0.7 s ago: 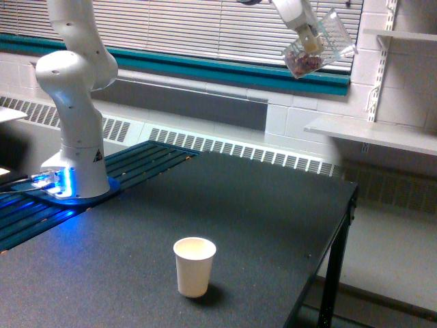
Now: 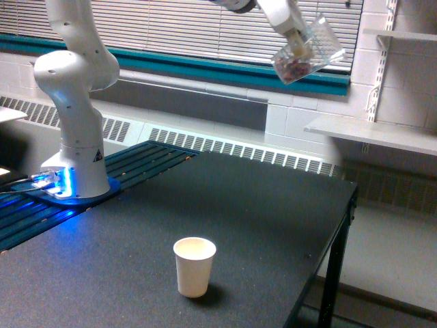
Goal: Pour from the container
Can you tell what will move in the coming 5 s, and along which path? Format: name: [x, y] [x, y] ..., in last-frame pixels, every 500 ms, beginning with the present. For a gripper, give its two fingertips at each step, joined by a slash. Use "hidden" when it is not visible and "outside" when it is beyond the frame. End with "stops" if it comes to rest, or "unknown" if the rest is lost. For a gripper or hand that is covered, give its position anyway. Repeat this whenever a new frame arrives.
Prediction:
clear plastic container: [308, 51] [276, 78] [240, 120] [205, 158] [179, 175] [165, 186] [159, 194] [160, 201] [165, 203] stops
red and white candies: [294, 69] [261, 96] [222, 134] [185, 168] [158, 185] [146, 195] [141, 201] [142, 206] [147, 208] [151, 208] [154, 211]
gripper: [303, 60]/[304, 60] [273, 84]/[275, 84] [241, 118]/[243, 118] [194, 170]/[196, 169] [175, 177]/[177, 177] [161, 189]/[163, 189] [156, 194]/[158, 194] [152, 204]/[155, 204] [162, 203]/[164, 203] [162, 202]/[164, 203] [157, 203]/[158, 204]

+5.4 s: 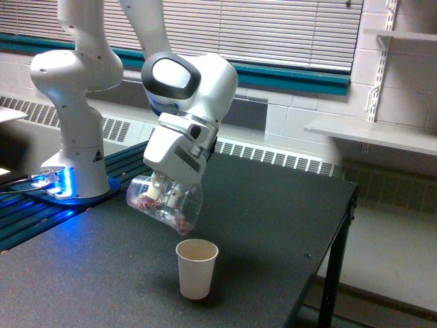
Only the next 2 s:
red and white candies: [160, 211] [148, 204] [153, 200] hidden hidden

